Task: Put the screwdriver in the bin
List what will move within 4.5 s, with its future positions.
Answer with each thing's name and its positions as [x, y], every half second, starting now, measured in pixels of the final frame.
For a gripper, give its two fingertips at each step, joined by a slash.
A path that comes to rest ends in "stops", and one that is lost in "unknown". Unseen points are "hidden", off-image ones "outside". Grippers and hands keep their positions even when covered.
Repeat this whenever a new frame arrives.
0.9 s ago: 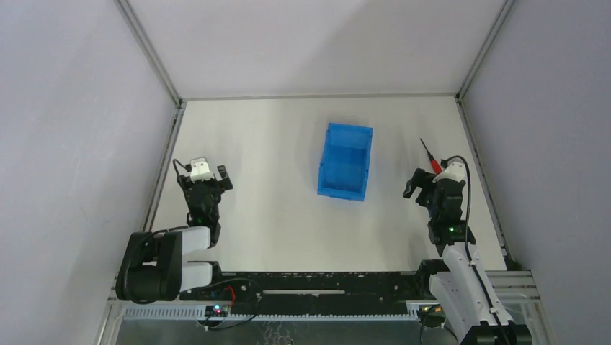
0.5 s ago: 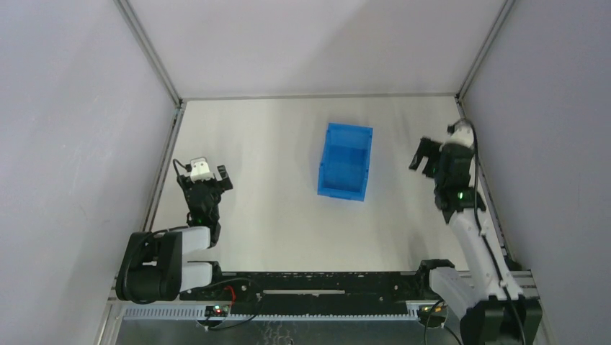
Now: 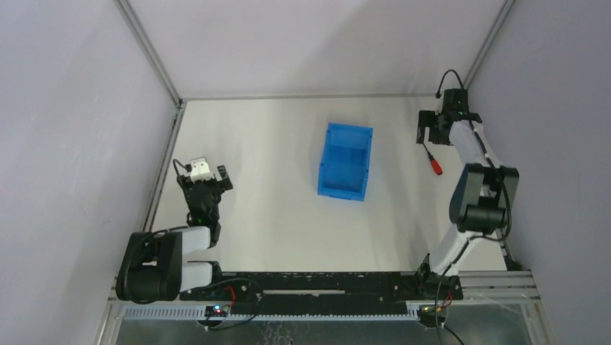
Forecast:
red-handled screwdriver: [432, 158] [432, 158] [440, 141] [424, 120] [360, 128] [345, 156] [342, 166] stops
right gripper: [419, 142]/[432, 142] [426, 161]/[436, 160] [435, 145]/[443, 145] [420, 125]/[426, 127] [357, 134]/[363, 136] [343, 160]/[349, 160] [337, 161]/[349, 162] [364, 143]/[377, 145] [394, 139]/[407, 141] [419, 139]/[432, 143]

